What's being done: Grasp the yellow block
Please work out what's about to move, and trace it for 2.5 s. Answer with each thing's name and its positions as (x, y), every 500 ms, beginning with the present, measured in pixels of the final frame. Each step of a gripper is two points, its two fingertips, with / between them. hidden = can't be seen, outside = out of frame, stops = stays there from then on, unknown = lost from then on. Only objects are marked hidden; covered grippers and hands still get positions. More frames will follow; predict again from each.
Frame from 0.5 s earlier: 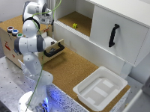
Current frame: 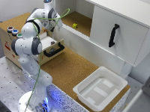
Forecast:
robot gripper: (59, 30)/(53, 26) (68, 29)/(63, 25) (74, 28)/(69, 24) (78, 27)/(72, 23) (77, 27)/(73, 24) (76, 26)/(74, 24)

